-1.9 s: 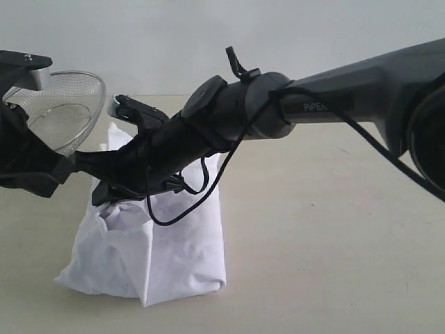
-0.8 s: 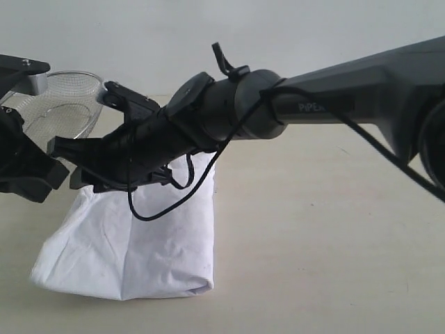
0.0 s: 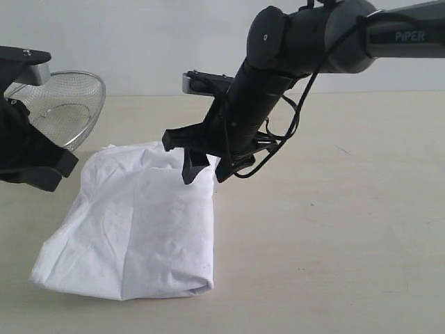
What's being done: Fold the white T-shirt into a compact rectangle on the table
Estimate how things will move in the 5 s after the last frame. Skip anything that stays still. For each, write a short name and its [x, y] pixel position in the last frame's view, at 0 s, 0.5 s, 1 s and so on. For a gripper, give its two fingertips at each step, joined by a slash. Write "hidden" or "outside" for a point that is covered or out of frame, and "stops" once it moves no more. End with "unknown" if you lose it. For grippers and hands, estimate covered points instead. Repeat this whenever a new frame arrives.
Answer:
white T-shirt: [139, 225] [139, 225] [139, 226] [138, 226] [133, 228] [127, 229] [174, 245] [176, 246] stops
robot's left gripper: [54, 184]/[57, 185] [92, 199]/[95, 199] [112, 217]/[114, 218] [94, 216]/[96, 217] [94, 216]/[96, 217] [93, 216]/[96, 217] [135, 167]/[137, 168] [183, 176]/[185, 177] [213, 189]/[215, 190] [203, 154]/[204, 155] [178, 181]/[180, 181]
robot's right gripper: [182, 180]/[212, 180] [199, 168]/[229, 174] [198, 204]/[223, 214] [182, 206]/[204, 220] [166, 213]/[189, 226] [181, 226]/[183, 226] [231, 241]/[232, 241] [234, 243]/[235, 243] stops

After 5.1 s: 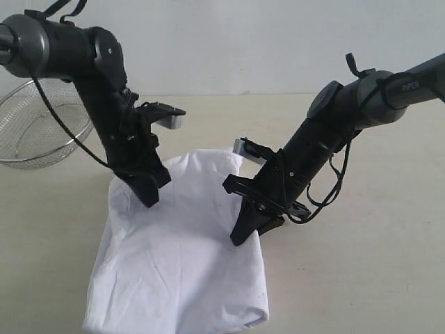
white T-shirt: [179, 245] [182, 244] [201, 241] [213, 207] [276, 160] [314, 146] [321, 143] stops
robot's left gripper: [155, 201]/[157, 203] [121, 197]/[123, 198] [126, 141]/[128, 142] [123, 114]/[125, 115] [130, 117]/[133, 117] [131, 117]/[134, 117] [131, 117]/[134, 117] [131, 118]/[133, 118] stops
robot's right gripper: [236, 245]/[237, 245] [236, 245]/[237, 245] [252, 233]/[254, 233] [256, 182]/[257, 183] [316, 147]/[316, 148] [359, 141]/[360, 142] [358, 140]/[359, 140] [345, 131]/[368, 146] [349, 128]/[371, 142] [364, 140]/[386, 155] [346, 166]/[366, 186]

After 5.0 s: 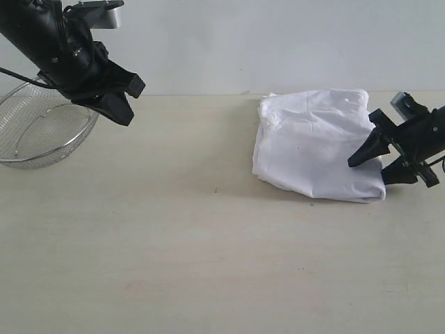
white T-shirt: [320, 145] [321, 145] [335, 144] stops
robot's left gripper: [129, 120]/[131, 121] [129, 120]/[131, 121] [129, 120]/[131, 121] [129, 120]/[131, 121] [90, 121]/[92, 121] [82, 112]/[85, 112] [13, 101]/[16, 100] [11, 165]/[14, 165] outside outside outside
robot's right gripper: [347, 166]/[367, 186] [357, 181]/[358, 182] [377, 167]/[390, 176] [383, 147]/[419, 166] [409, 161]/[420, 167] [422, 157]/[423, 158] [444, 148]/[444, 148] outside stops

